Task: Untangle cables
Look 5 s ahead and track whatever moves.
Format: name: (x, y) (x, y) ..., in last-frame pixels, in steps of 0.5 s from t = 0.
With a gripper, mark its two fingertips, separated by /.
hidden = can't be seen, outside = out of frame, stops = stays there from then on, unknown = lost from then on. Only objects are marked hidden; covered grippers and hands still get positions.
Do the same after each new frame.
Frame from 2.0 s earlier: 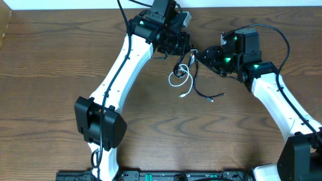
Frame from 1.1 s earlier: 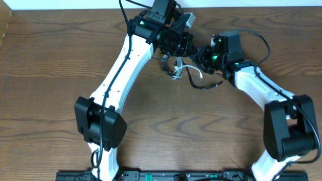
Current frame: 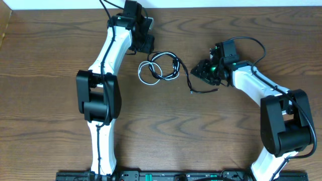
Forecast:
black cable: (174, 70) (174, 70) (174, 70) (178, 74) (179, 78) (177, 71) (182, 75) (187, 75) (193, 68) (190, 79) (189, 83)
white cable: (158, 69) (158, 69) (158, 69) (161, 72) (162, 78) (166, 71) (176, 75) (183, 76) (186, 71) (185, 79) (186, 81)
robot's left gripper: (142, 48)/(152, 50) (142, 50)/(152, 54) (142, 53)/(151, 57) (151, 60)/(154, 62) (156, 69)/(157, 69) (172, 53)/(173, 53) (179, 56)/(180, 56) (187, 48)/(188, 48) (192, 37)/(193, 37) outside (163, 23)/(169, 23)
robot's right gripper: (191, 72)/(199, 76) (188, 74)/(196, 78) (189, 74)/(197, 78) (190, 76)/(198, 79) (192, 73)/(197, 74) (188, 65)/(194, 66) (184, 54)/(193, 61) (184, 62)/(194, 69) (185, 73)/(194, 80) (193, 80)/(203, 87) (197, 77)/(207, 82)

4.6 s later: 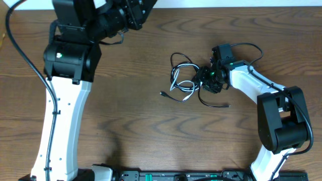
black cable: (189, 82) (189, 83) (189, 83) (189, 83) (189, 83) (191, 82) (181, 69) (184, 69) (185, 69) (190, 73) (199, 82)
white cable: (184, 81) (186, 81) (186, 81) (186, 81) (187, 81) (188, 81) (179, 70) (181, 71) (183, 72) (188, 77) (200, 86)
robot's left gripper: outside (165, 26)/(173, 26) (161, 51)/(175, 55) (165, 56)/(178, 63) (164, 57)/(170, 61) (171, 60)/(172, 60) (190, 44)/(191, 44) (191, 45)/(191, 45) (191, 45)/(192, 45) (191, 44)/(192, 45) (176, 16)/(177, 16)
robot's right gripper: (193, 80)/(203, 87) (201, 72)/(212, 77) (217, 67)/(229, 73) (218, 68)/(230, 73) (217, 71)/(229, 77) (209, 71)/(221, 75) (198, 64)/(209, 68) (190, 55)/(197, 60) (188, 47)/(193, 55) (180, 58)/(183, 63) (190, 78)/(191, 79)

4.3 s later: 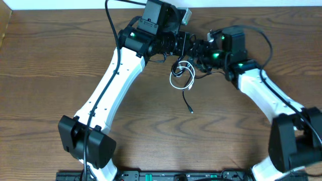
black cable: (186, 69) (196, 78) (205, 87) (213, 91) (218, 91) (218, 91) (216, 91) (224, 89) (203, 88) (174, 88) (161, 83)
white cable: (183, 73) (195, 82) (207, 91) (214, 95) (218, 96) (218, 96) (218, 96) (229, 97) (207, 96) (178, 94) (165, 91)
robot's left gripper: (191, 45)/(192, 45) (192, 31)/(193, 31) (163, 21)/(164, 22) (174, 47)/(185, 47) (182, 63)/(195, 65) (191, 75)/(204, 76) (194, 72)/(199, 73) (185, 61)/(186, 61) (173, 46)/(174, 47) (164, 57)/(165, 57) (161, 54)/(162, 54)
robot's right gripper: (180, 49)/(187, 59) (185, 72)/(186, 72) (194, 80)/(195, 81) (198, 89)/(198, 89) (203, 86)/(203, 86) (204, 86)/(204, 86) (204, 85)/(204, 85) (215, 84)/(215, 84) (221, 83)/(221, 84) (213, 69)/(220, 71) (214, 68)/(223, 70)

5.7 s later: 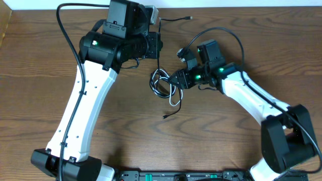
black cable: (163, 76) (162, 76) (162, 70) (143, 75) (136, 77) stops
white cable: (166, 86) (166, 87) (173, 79) (150, 82) (145, 86) (145, 89) (145, 89) (145, 89) (145, 90) (145, 92) (146, 94)
robot's left gripper: (159, 45)/(160, 45) (159, 45)/(160, 45) (132, 43)/(133, 43) (127, 47)/(128, 46) (149, 55)/(162, 56) (149, 63)/(167, 67) (143, 77)/(158, 80) (138, 78)/(152, 81) (133, 87)/(147, 89) (131, 89)/(145, 90) (128, 90)/(141, 89)
robot's right gripper: (169, 80)/(176, 77) (164, 82)/(164, 82) (202, 49)/(202, 49) (253, 55)/(253, 55) (241, 61)/(250, 64) (239, 69)/(250, 73) (236, 74)/(247, 78) stops

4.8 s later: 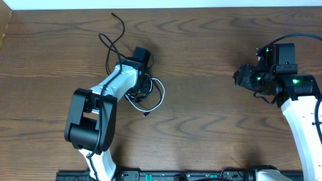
black cable: (134, 79) (136, 79) (138, 80) (141, 81) (148, 81) (149, 80) (156, 76) (166, 68) (176, 62) (178, 60) (179, 61)
white cable: (144, 94) (147, 94) (150, 94) (153, 96) (162, 95) (165, 95) (168, 90) (174, 82) (182, 74) (182, 68) (180, 69)
robot's left gripper: (129, 90)/(143, 90) (129, 90)/(141, 89) (140, 89)/(151, 90) (154, 92)/(163, 94) (166, 90)/(177, 94) (162, 80)/(176, 83) (165, 82)/(176, 81) (171, 84)/(172, 83) (190, 64)/(191, 64) (183, 55)/(183, 54) (189, 58)/(190, 58)
robot's right gripper: (234, 75)/(248, 80) (233, 74)/(248, 79) (233, 73)/(248, 78) (230, 74)/(246, 79) (229, 74)/(245, 79) (227, 73)/(244, 78) (226, 74)/(243, 79) (227, 73)/(241, 77) (211, 60)/(221, 62) (195, 54)/(203, 55) (190, 51)/(197, 53)

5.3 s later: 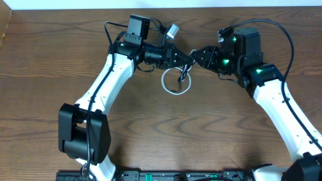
black cable: (180, 64) (179, 61) (181, 53) (185, 44) (195, 62) (194, 75) (186, 81) (184, 82) (184, 82) (179, 80) (177, 69)
white cable: (180, 75) (176, 69) (177, 59) (181, 46) (192, 61) (188, 78) (182, 89) (181, 91) (181, 91) (174, 89) (177, 74)
robot's left gripper: (191, 61)/(191, 61) (191, 59)/(192, 59) (195, 44)/(195, 43) (198, 28)/(198, 27) (198, 26)/(198, 26) (197, 64)/(198, 64) (187, 77)/(198, 79) (156, 68)/(170, 70) (162, 79)/(172, 81) (162, 81)/(166, 82) (168, 62)/(169, 62)
robot's right gripper: (193, 55)/(199, 58) (197, 58)/(198, 59) (195, 66)/(196, 66) (190, 66)/(192, 66) (200, 75)/(203, 76) (222, 75)/(227, 77) (230, 72)/(238, 75) (231, 73)/(240, 76) (231, 74)/(241, 78) (231, 76)/(241, 79) (219, 65)/(228, 66)

